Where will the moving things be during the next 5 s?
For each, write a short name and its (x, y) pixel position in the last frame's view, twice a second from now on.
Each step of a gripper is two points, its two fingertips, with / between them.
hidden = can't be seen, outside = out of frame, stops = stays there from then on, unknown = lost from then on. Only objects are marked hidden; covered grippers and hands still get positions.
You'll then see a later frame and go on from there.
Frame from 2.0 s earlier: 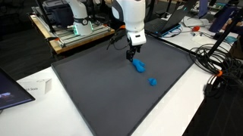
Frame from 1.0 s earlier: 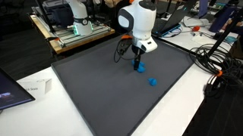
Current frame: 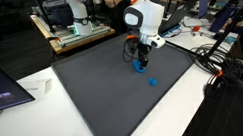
large blue dough lump: (139, 66) (142, 62) (145, 59) (148, 53) (152, 38) (156, 23) (155, 5) hidden (131, 9) (119, 41) (109, 66)
gripper: (141, 69)/(139, 63) (140, 67)/(140, 65) (142, 63)/(142, 63) (149, 51)/(149, 51) (153, 36)/(153, 36) (156, 20)/(156, 19) outside outside outside outside (126, 19)/(141, 16)

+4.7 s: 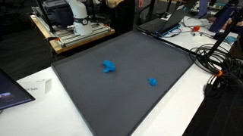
gripper: (128, 1)/outside (124, 27)/(138, 24) (117, 24)/(132, 24) (115, 27)/(130, 26) (106, 39)/(122, 37) (105, 44)/(120, 41) (103, 49)/(117, 43) (99, 53)/(113, 46) (97, 60)/(109, 51) (97, 63)/(108, 55) (96, 64)/(108, 55)

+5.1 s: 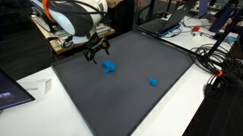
gripper: (96, 64)/(107, 56) (95, 63)/(107, 54) (96, 64)/(107, 55) (94, 65)/(106, 57) (103, 62)/(117, 55) (107, 60)/(122, 55) (110, 54)/(124, 53) (106, 51)/(121, 54) (104, 51)/(119, 55) (111, 49)/(125, 53) (117, 49)/(130, 53)

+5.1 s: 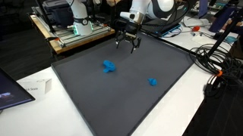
gripper: (117, 49)/(131, 53) (117, 49)/(130, 54) (114, 49)/(126, 54) (109, 48)/(121, 52) (106, 48)/(118, 50) (105, 48)/(117, 48) (103, 48)/(116, 47) (99, 52)/(111, 48) (92, 55)/(103, 50) (92, 57)/(101, 51) (95, 54)/(106, 48)

